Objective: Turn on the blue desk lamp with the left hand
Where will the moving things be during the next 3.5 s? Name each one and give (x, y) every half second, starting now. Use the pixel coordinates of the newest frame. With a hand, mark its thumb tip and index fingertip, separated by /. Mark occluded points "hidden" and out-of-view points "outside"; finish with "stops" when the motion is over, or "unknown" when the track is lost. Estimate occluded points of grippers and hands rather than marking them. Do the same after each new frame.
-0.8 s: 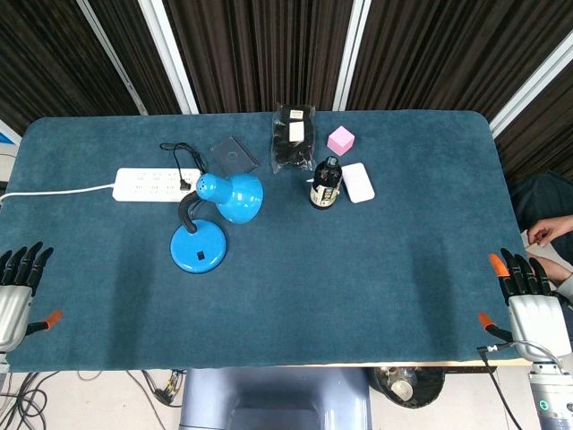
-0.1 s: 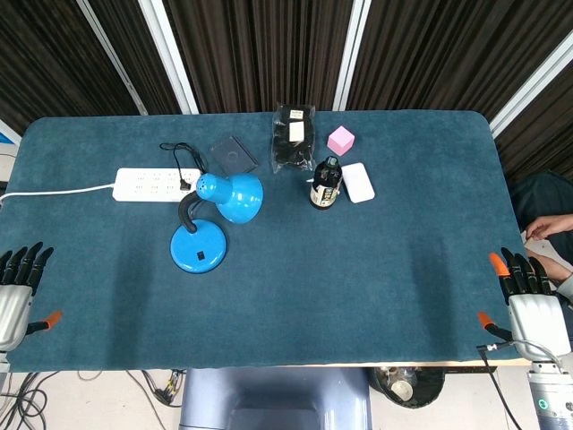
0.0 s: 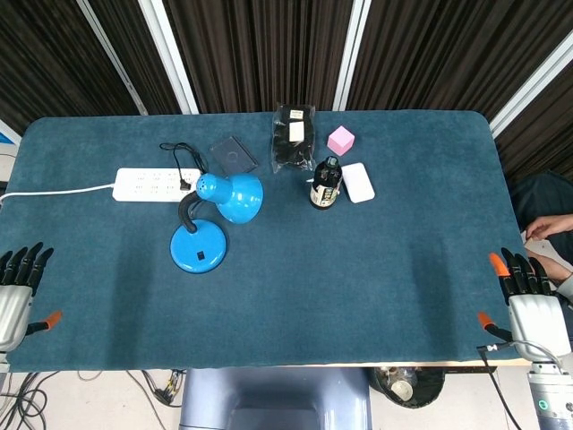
left robot hand: (60, 312)/(52, 249) (73, 295)/(76, 242) (124, 287)/(136, 246) (163, 285)/(177, 250) (181, 286)/(196, 253) (190, 288)/(202, 255) stops

